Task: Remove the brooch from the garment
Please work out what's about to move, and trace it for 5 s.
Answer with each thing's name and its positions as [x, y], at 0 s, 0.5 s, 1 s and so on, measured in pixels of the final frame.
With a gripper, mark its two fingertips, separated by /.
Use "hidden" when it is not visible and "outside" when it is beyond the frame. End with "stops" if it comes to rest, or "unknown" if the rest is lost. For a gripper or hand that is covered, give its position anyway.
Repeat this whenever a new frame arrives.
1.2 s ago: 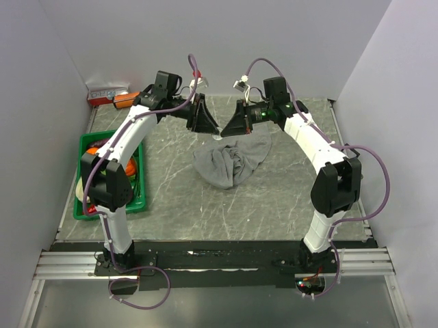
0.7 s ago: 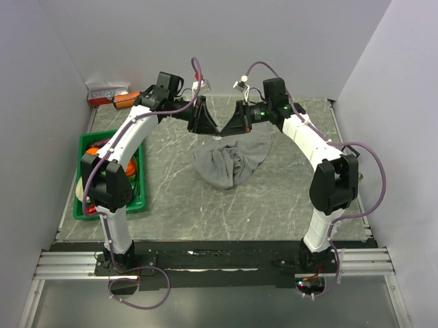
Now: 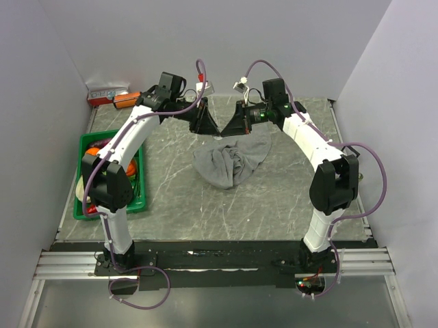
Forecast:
round brooch: [218, 135] [216, 135] [214, 134] [214, 134] [214, 135] [214, 135] [226, 125] hidden hidden hidden hidden
robot's left gripper: [219, 132]/[219, 133] [218, 131]/[218, 133] [216, 130]/[216, 132] [214, 130]/[215, 132] [211, 128]/[212, 133] [200, 107]/[202, 115] [203, 125]/[207, 133] [199, 131]/[205, 138] stops
robot's right gripper: [220, 134]/[220, 134] [219, 134]/[219, 134] [218, 133]/[218, 133] [218, 133]/[218, 133] [217, 134]/[217, 134] [217, 136]/[217, 136] [230, 125]/[230, 125] [302, 141]/[302, 141] [332, 144]/[332, 144] [340, 152]/[340, 152] [343, 162]/[343, 162]

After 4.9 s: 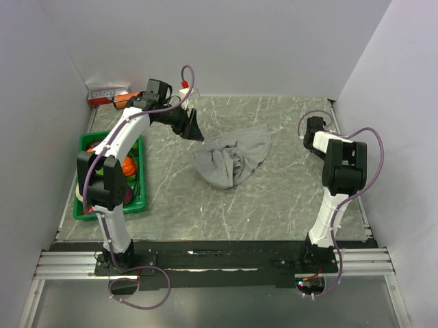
robot's right gripper: [343, 159]/[343, 159] [343, 163]/[343, 163] [341, 161]/[341, 161] [320, 160]/[320, 160] [319, 159]/[319, 159] [320, 156]/[320, 156] [319, 152]/[319, 152] [319, 150]/[319, 150] [318, 154]/[319, 152] [314, 160]/[320, 151] [302, 160]/[315, 146]

